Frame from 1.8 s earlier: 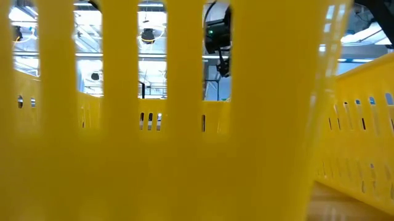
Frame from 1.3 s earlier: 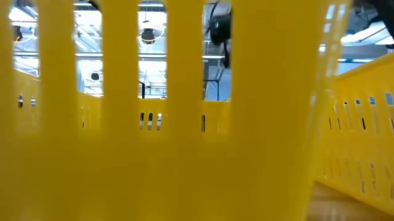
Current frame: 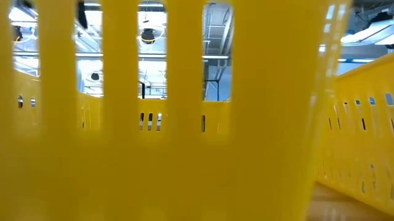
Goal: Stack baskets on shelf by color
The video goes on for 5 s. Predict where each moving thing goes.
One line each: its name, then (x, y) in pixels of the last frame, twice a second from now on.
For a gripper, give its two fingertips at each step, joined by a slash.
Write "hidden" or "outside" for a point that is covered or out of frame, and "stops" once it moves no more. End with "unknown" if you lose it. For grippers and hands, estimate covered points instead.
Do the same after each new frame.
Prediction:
yellow slotted plastic basket: (58, 126) (58, 126) (58, 126) (58, 126) (73, 118) (127, 65) (158, 48) (177, 69) (185, 93) (186, 107) hidden
left gripper: (57, 26)/(86, 28) (54, 69)/(84, 68) (50, 92)/(73, 92) (54, 106)/(63, 106) (66, 103)/(71, 103) (107, 56)/(112, 56) (137, 41)/(141, 41) (156, 62)/(160, 62) (164, 84)/(169, 84) (167, 96)/(172, 96) (168, 108)/(172, 108)

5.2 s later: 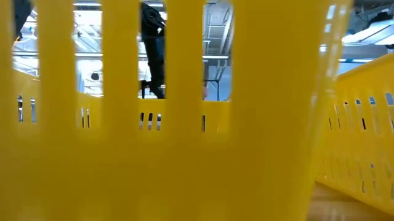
left gripper: (167, 112)/(172, 112) (175, 118)/(185, 118) (178, 115)/(190, 115) (179, 105)/(193, 105) (180, 90)/(193, 90) outside outside outside outside outside outside
right gripper: outside outside outside outside outside outside (192, 58)/(201, 58) (188, 92)/(197, 92) (191, 106)/(199, 106) stops

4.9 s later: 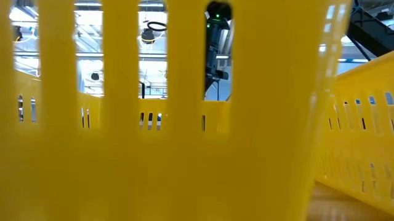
right gripper: (190, 104)/(198, 104) (189, 102)/(196, 102) (190, 107)/(198, 107) (188, 109)/(195, 109) (188, 111)/(195, 111) (190, 113)/(198, 113) (188, 109)/(195, 109) (197, 106)/(204, 104) (200, 105)/(207, 104) (204, 104)/(210, 103) (211, 105)/(215, 105)

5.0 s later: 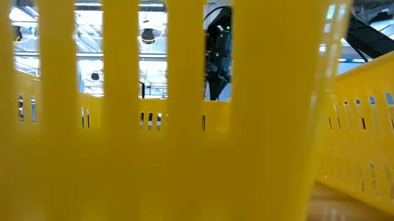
yellow slotted plastic basket: (357, 134) (357, 134) (357, 134) (357, 134) (357, 134) (357, 134) (357, 134) (357, 134) (357, 134) (357, 134) (351, 128)
right gripper: (211, 105)/(215, 105) (201, 109)/(206, 109) (202, 115)/(208, 115) (199, 115)/(206, 115) (197, 115)/(204, 115) outside outside (385, 51)/(393, 47) outside (366, 77)/(388, 71) (347, 82)/(358, 80)

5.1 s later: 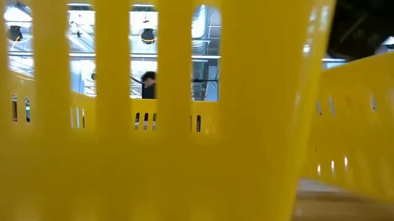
yellow slotted plastic basket: (350, 126) hidden (204, 33) (193, 69) (196, 87) (196, 90) (194, 93) (194, 102) (195, 112) hidden hidden
right gripper: (342, 83)/(351, 83) outside (226, 34)/(230, 35) (213, 72)/(216, 73) (219, 88)/(222, 88) (218, 91)/(222, 91) (216, 93)/(219, 93) (215, 94)/(222, 94) (209, 80)/(222, 81) (199, 66)/(209, 68) (191, 73)/(195, 74)

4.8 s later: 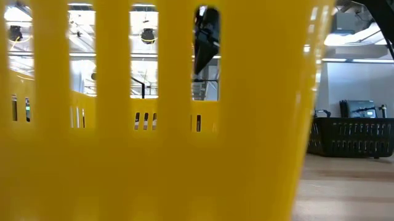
right gripper: (194, 74)/(197, 75) (188, 72)/(191, 72) (187, 76)/(191, 76) (190, 98)/(195, 98) (193, 101)/(198, 101) (187, 99)/(191, 99) (193, 106)/(198, 106) (200, 113)/(205, 113) (207, 111)/(211, 111) (201, 88)/(205, 90) outside

